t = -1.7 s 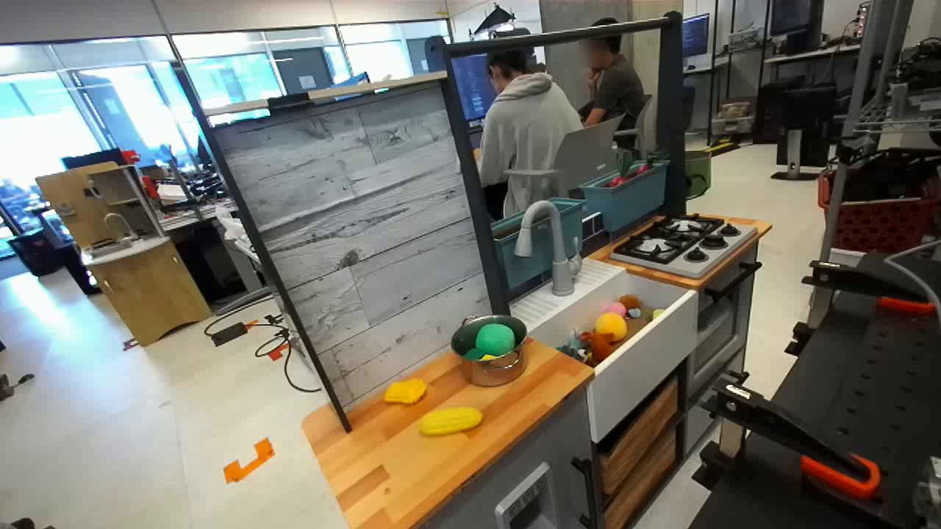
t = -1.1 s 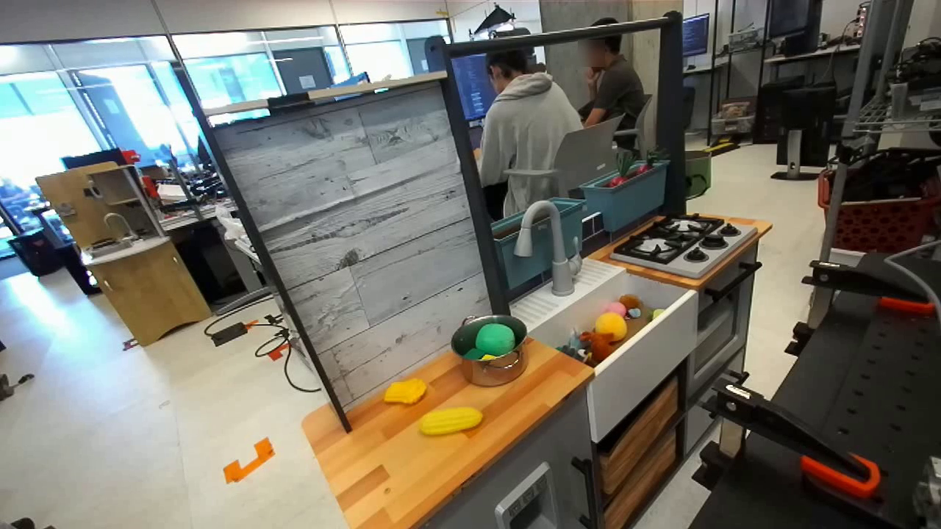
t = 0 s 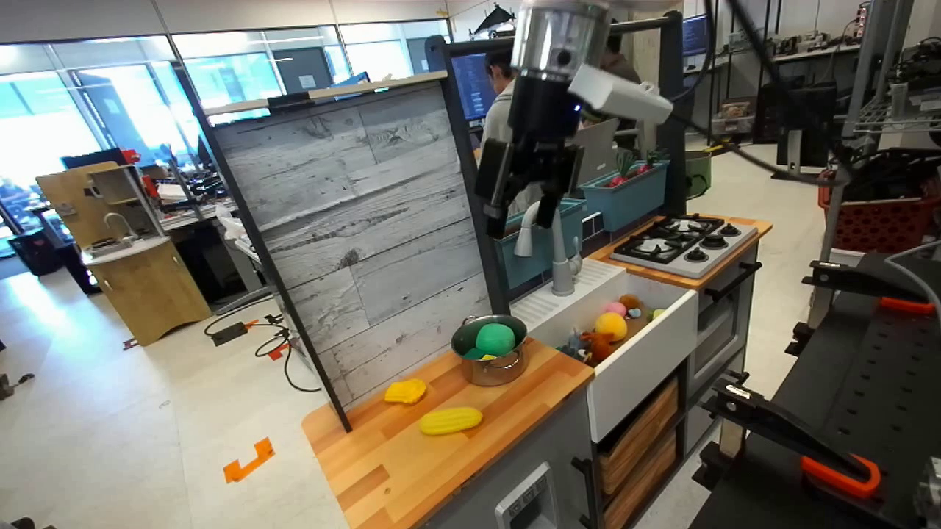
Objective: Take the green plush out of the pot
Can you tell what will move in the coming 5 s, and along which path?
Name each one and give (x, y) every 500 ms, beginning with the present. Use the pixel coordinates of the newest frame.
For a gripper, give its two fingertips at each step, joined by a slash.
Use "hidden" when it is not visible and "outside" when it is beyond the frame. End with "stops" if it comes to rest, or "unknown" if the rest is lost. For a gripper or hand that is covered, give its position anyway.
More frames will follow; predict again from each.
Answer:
gripper: (542, 226)/(497, 236) (522, 284)/(479, 304) (497, 316)/(454, 337) (494, 323)/(452, 344) (493, 312)/(452, 333) (491, 310)/(450, 332) (491, 313)/(450, 337) (507, 322)/(468, 348) (526, 328)/(487, 354) (520, 327)/(480, 353) (515, 323)/(475, 349)

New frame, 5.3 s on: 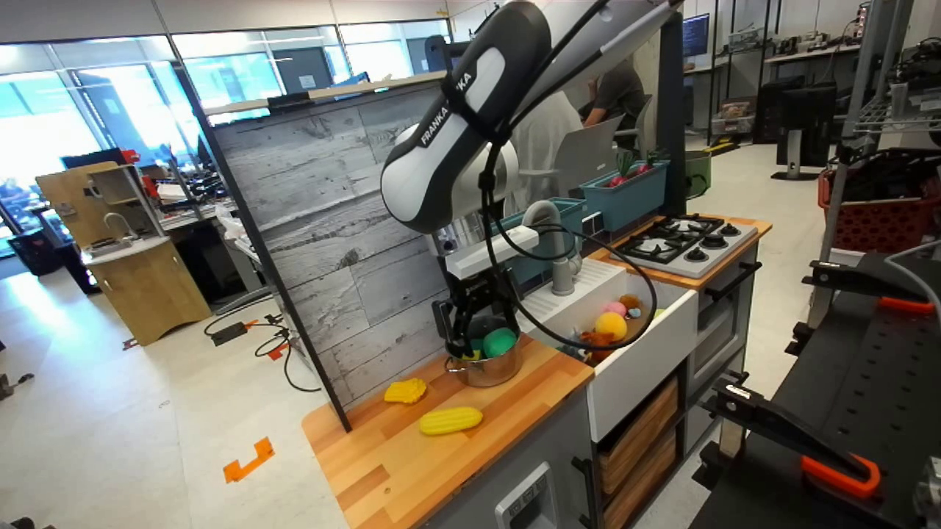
green plush ball: (498, 344) (481, 348) (472, 343) (469, 335) (467, 318) (471, 313) (463, 299) (469, 295) (481, 298) (493, 300) (517, 314)
steel pot: (485, 353) (478, 354) (473, 351) (470, 348) (466, 342) (465, 343) (455, 350) (448, 363) (443, 377) (438, 391) (438, 392)
yellow block: (470, 359) hidden hidden hidden hidden hidden hidden hidden hidden (444, 397) (444, 397)
dark green block: (476, 347) hidden hidden hidden hidden hidden hidden hidden hidden (457, 382) (457, 382)
gripper: (513, 328)/(473, 354) (499, 344)/(463, 365) (483, 353)/(469, 362) (482, 342)/(475, 347) (479, 323)/(472, 327) (484, 322)/(477, 327) (478, 308)/(471, 312) (472, 288)/(465, 292) (483, 296)/(476, 300) (505, 302)/(498, 307) (527, 306)/(498, 326)

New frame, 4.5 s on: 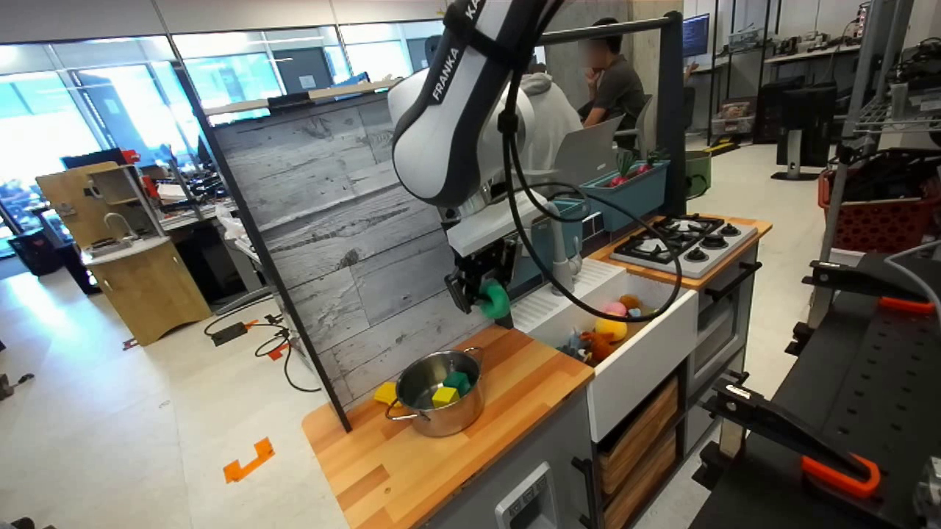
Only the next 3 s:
green plush ball: (494, 300) (518, 315) (543, 330) (559, 339) stops
gripper: (506, 303)/(498, 308) (528, 305)/(498, 327) (535, 300)/(495, 330) stops

